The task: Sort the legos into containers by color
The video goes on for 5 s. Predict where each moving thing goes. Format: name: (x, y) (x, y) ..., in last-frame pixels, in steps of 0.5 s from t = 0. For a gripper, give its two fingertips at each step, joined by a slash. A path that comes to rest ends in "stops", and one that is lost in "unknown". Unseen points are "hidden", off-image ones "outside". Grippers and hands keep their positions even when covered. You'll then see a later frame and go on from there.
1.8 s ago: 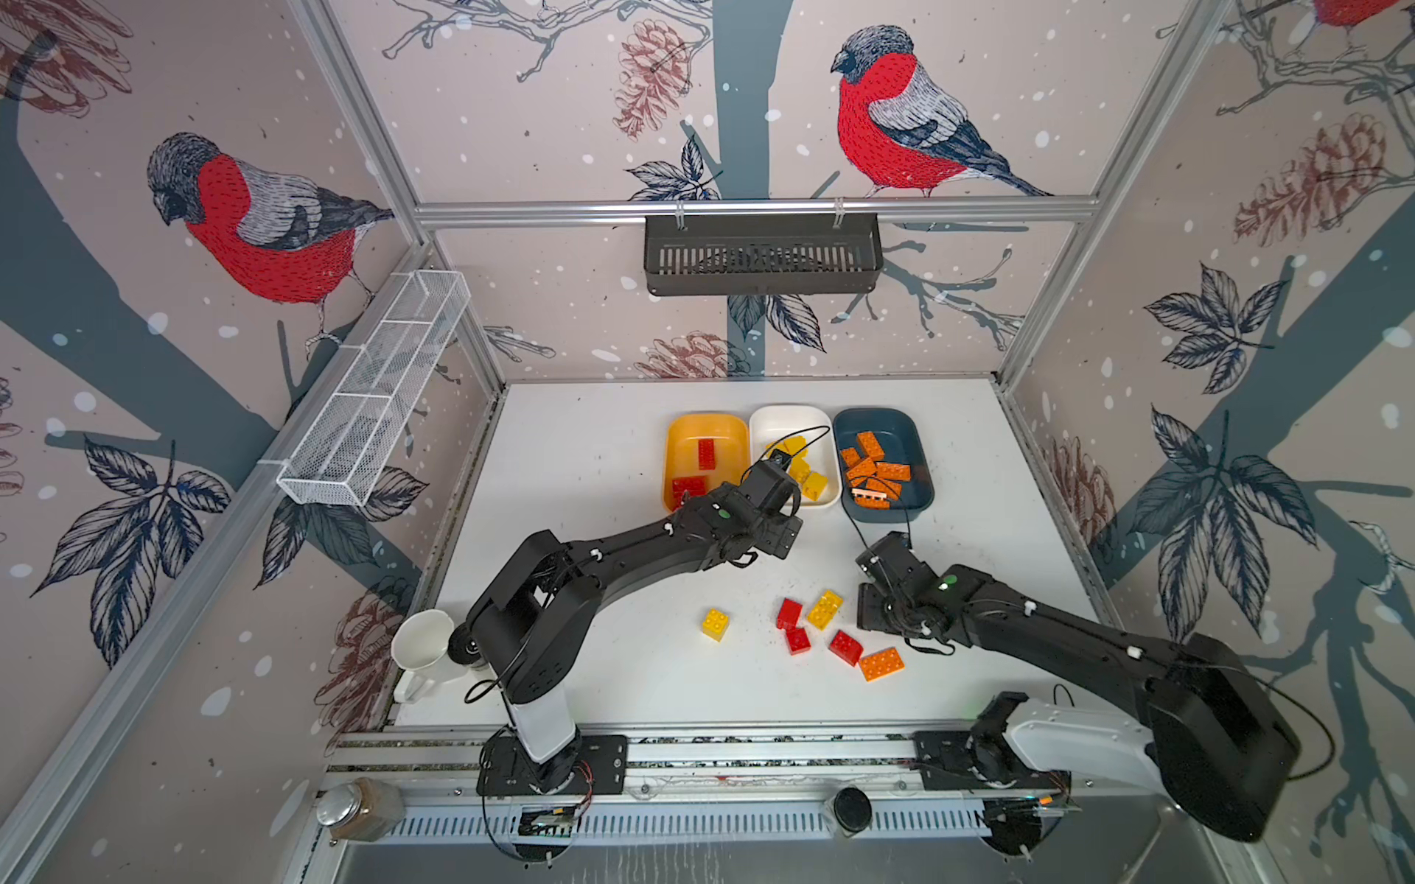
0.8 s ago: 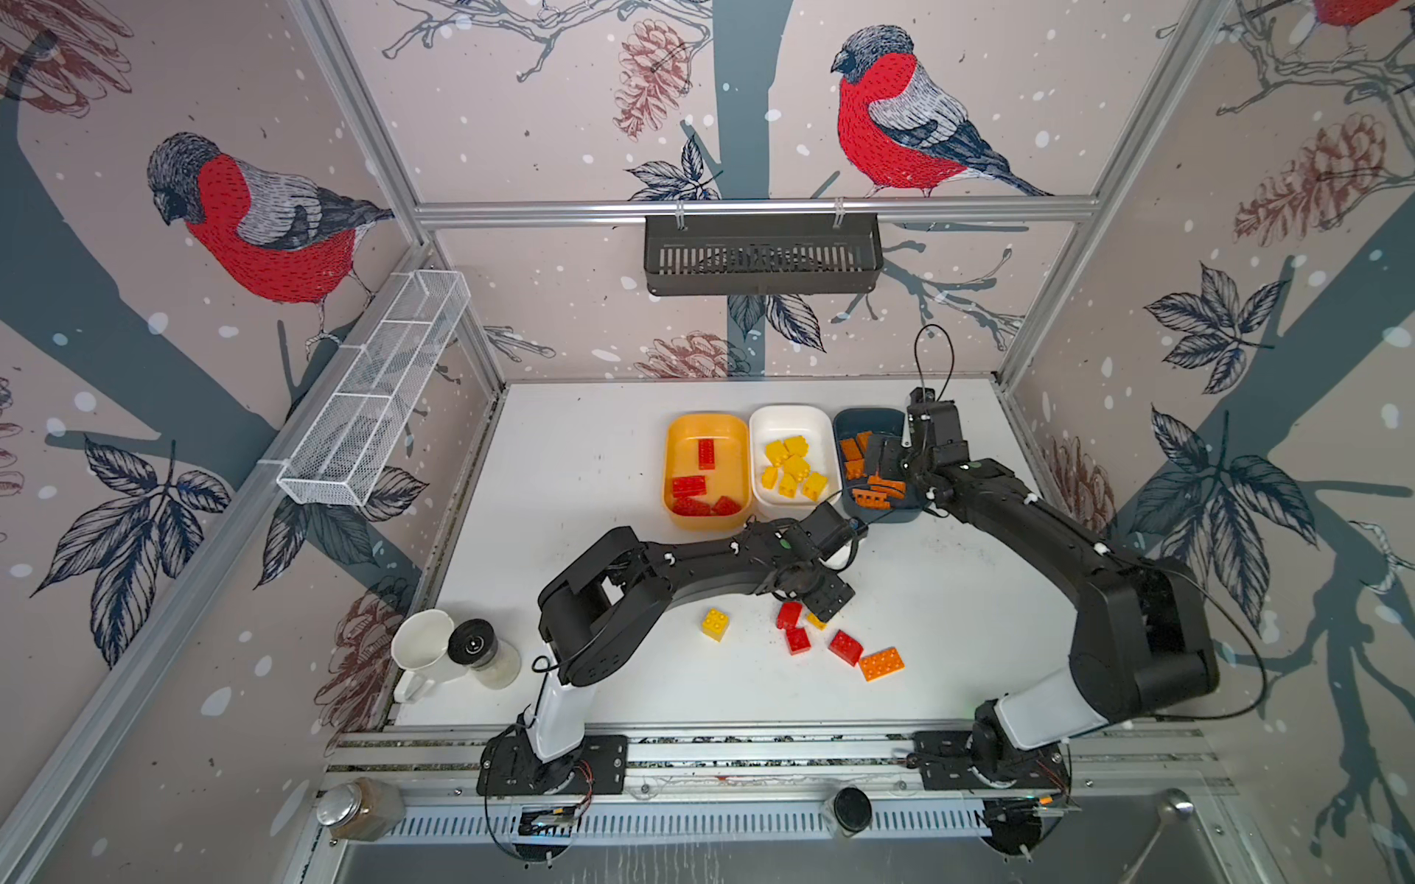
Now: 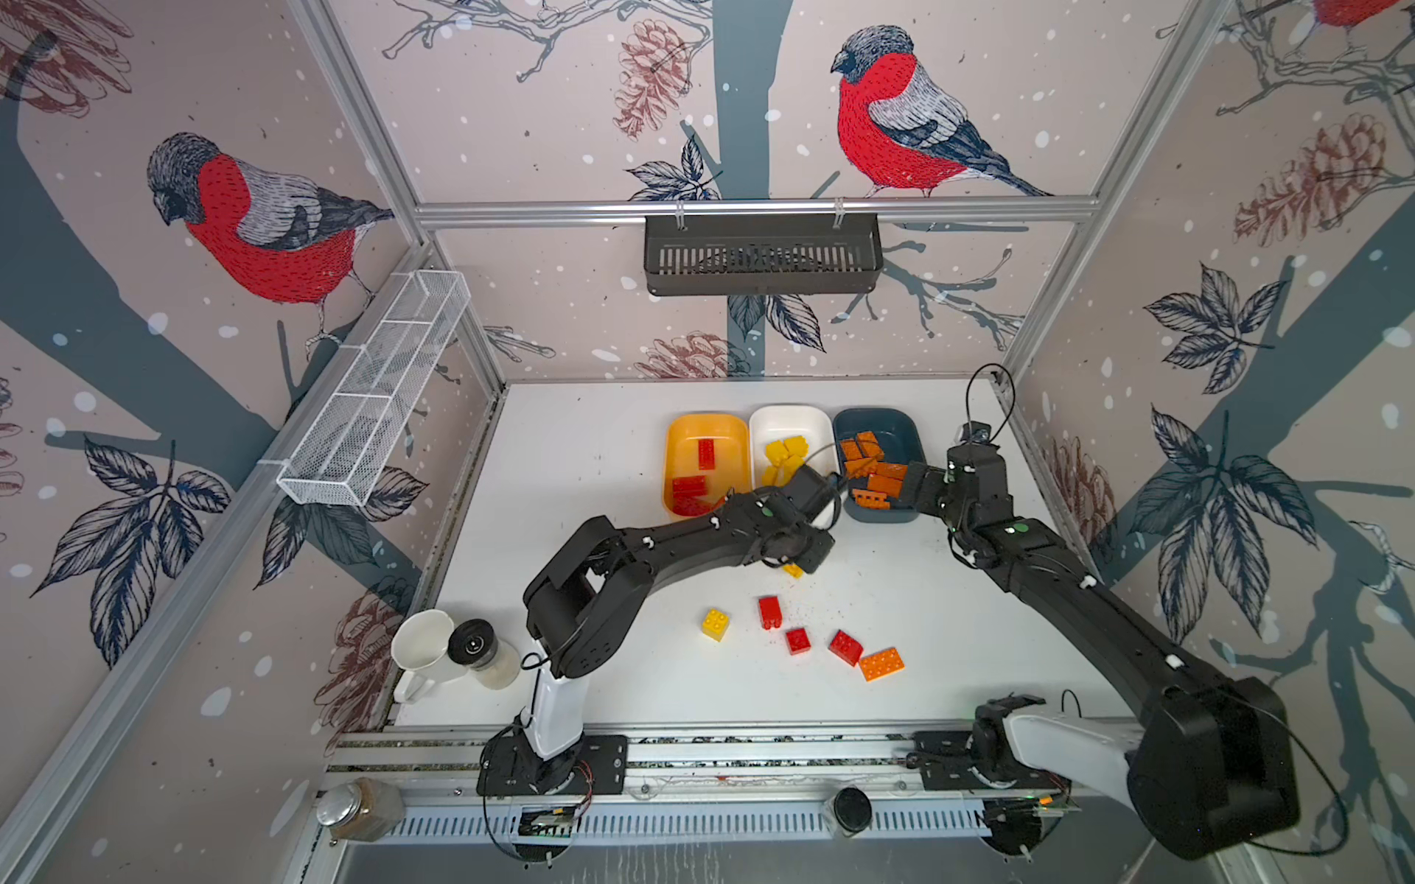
long yellow lego brick: (798, 564) hidden hidden (809, 464) stops
rectangular red lego brick: (769, 612) (769, 612) (769, 612) (769, 613) (769, 614) hidden hidden hidden (710, 469) stops
robot's left gripper: (809, 537)/(823, 548) (784, 436)/(807, 442) (765, 516)/(807, 531) (753, 589)/(793, 598) (763, 603)/(784, 609) (734, 515)/(751, 517) (688, 447)/(713, 445) (680, 489)/(726, 489) (768, 601)/(803, 639) (788, 627)/(805, 658) (766, 561)/(780, 574)
robot's right gripper: (909, 470)/(966, 484) (899, 475)/(954, 487) (891, 483)/(946, 496) (882, 479)/(934, 490) (881, 479)/(934, 490) (853, 494)/(906, 492) (806, 559)/(848, 523) (795, 626)/(813, 569) (869, 533)/(924, 524) (881, 546)/(934, 557) (875, 572)/(927, 591)

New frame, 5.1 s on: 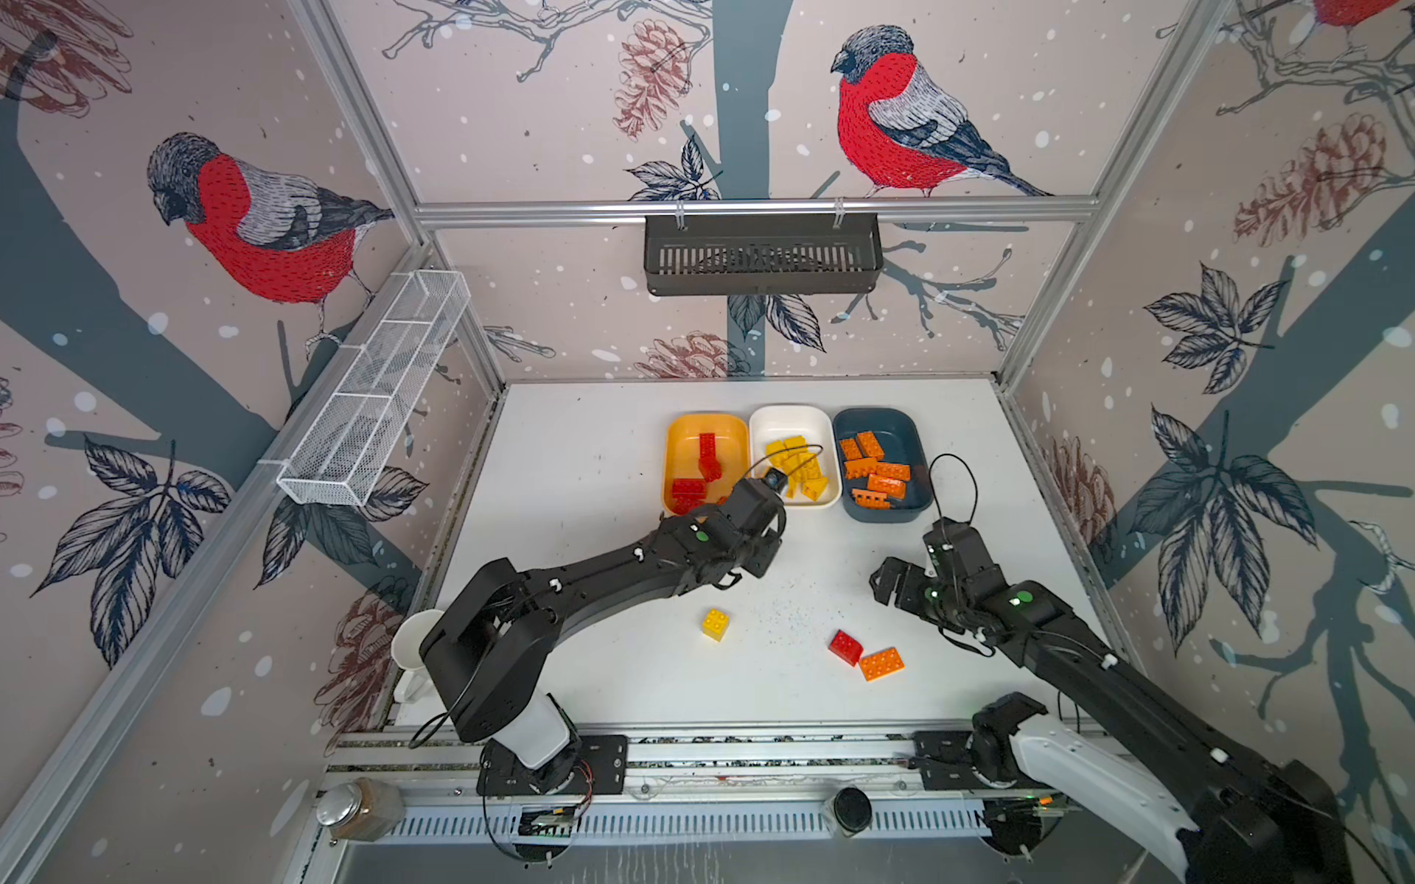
orange lego brick: (880, 663) (880, 663) (880, 663) (881, 665) hidden hidden hidden hidden (882, 477) stops
robot's left gripper: (752, 527)/(768, 537) (685, 436)/(715, 437) (666, 463)/(717, 462) (663, 495)/(714, 492) (664, 496)/(715, 493) (687, 537)/(738, 543) (701, 596)/(745, 609) (715, 598)/(737, 606) (708, 619)/(729, 628) (765, 518)/(783, 522) (784, 459)/(830, 470)
robot's right gripper: (871, 580)/(921, 601) (872, 628)/(922, 669) (867, 646)/(899, 681) (874, 659)/(895, 689) (878, 628)/(890, 646) (868, 479)/(882, 492) (878, 450)/(914, 475) (885, 451)/(939, 478) (906, 464)/(963, 491) (881, 493)/(938, 504) (878, 525)/(931, 536)

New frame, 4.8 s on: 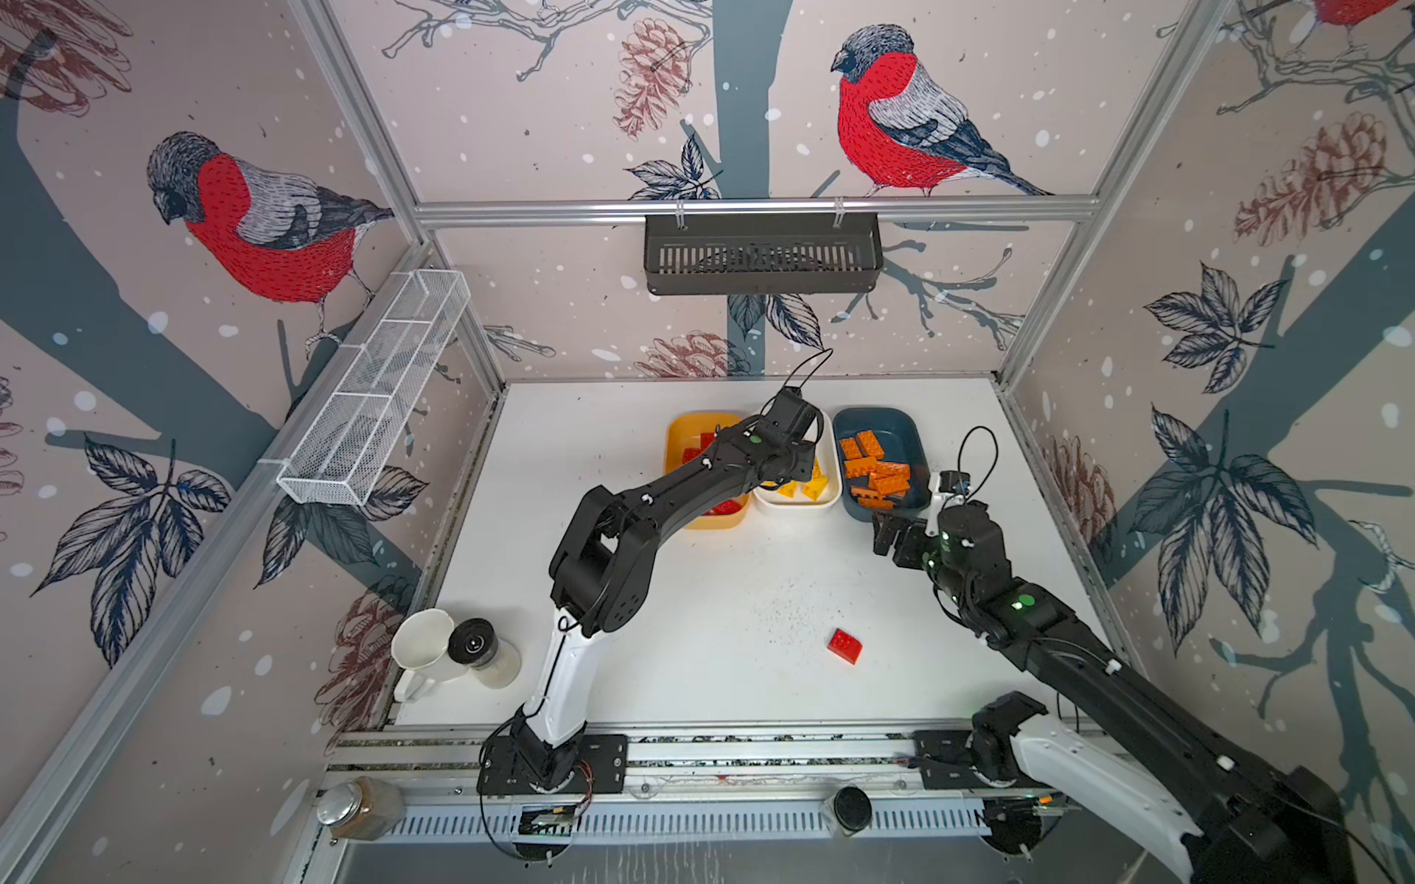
rectangular red lego brick: (845, 648) (845, 648) (850, 657) (853, 662) (853, 661) hidden hidden hidden (690, 446) stops
robot's left gripper: (782, 455)/(808, 459) (803, 549)/(847, 584) (821, 607)/(858, 652) (836, 599)/(847, 659) (865, 620)/(853, 665) (868, 638)/(863, 658) (806, 526)/(813, 544) (694, 437)/(724, 450) (557, 473)/(610, 466) (521, 511)/(576, 501) (535, 510)/(590, 500)
robot's right gripper: (876, 514)/(929, 523) (919, 527)/(970, 552) (929, 526)/(976, 554) (926, 526)/(973, 552) (926, 526)/(974, 551) (927, 525)/(975, 549) (926, 519)/(975, 543) (972, 504)/(1024, 536) (955, 496)/(1011, 517) (932, 492)/(987, 500) (931, 490)/(987, 498)

